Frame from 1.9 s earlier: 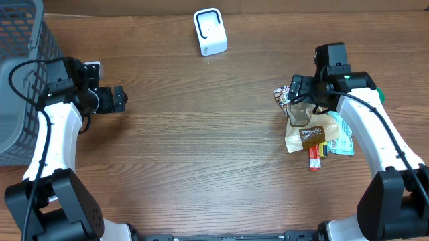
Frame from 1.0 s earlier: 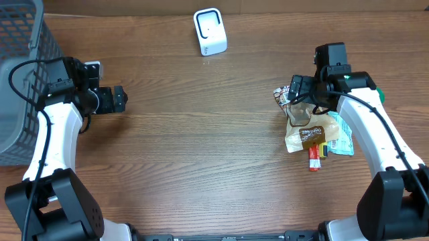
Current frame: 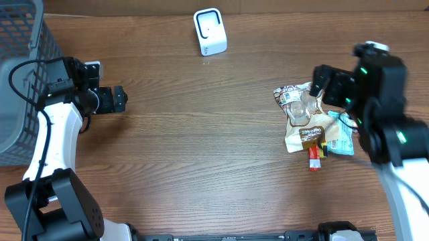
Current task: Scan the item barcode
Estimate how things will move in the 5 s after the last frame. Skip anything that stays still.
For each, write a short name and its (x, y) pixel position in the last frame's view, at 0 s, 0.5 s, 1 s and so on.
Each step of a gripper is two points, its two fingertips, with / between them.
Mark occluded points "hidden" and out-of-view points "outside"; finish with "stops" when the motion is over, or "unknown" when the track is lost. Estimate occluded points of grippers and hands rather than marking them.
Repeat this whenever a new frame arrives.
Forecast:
robot's left gripper: (94, 99)/(125, 98) (94, 99)/(125, 98) (94, 99)/(125, 98) (94, 99)/(125, 98) (94, 99)/(125, 98) (94, 99)/(125, 98) (94, 99)/(125, 98) (94, 99)/(125, 98) (94, 99)/(125, 98) (94, 98)/(125, 97) (71, 72)/(116, 78)
robot's right gripper: (316, 76)/(355, 84) (361, 113)/(409, 118) (372, 186)/(420, 187) (354, 155)/(398, 152) (324, 135)/(362, 128) (301, 138)/(334, 135) (293, 143)/(329, 133) stops

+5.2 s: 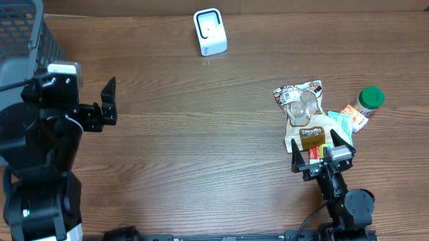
robot's left gripper: (62, 75)/(112, 82) (76, 134)/(126, 142) (76, 174)/(131, 182) (70, 154)/(132, 162) (90, 131)/(140, 139) (105, 131)/(145, 135) (113, 139)/(150, 143) stops

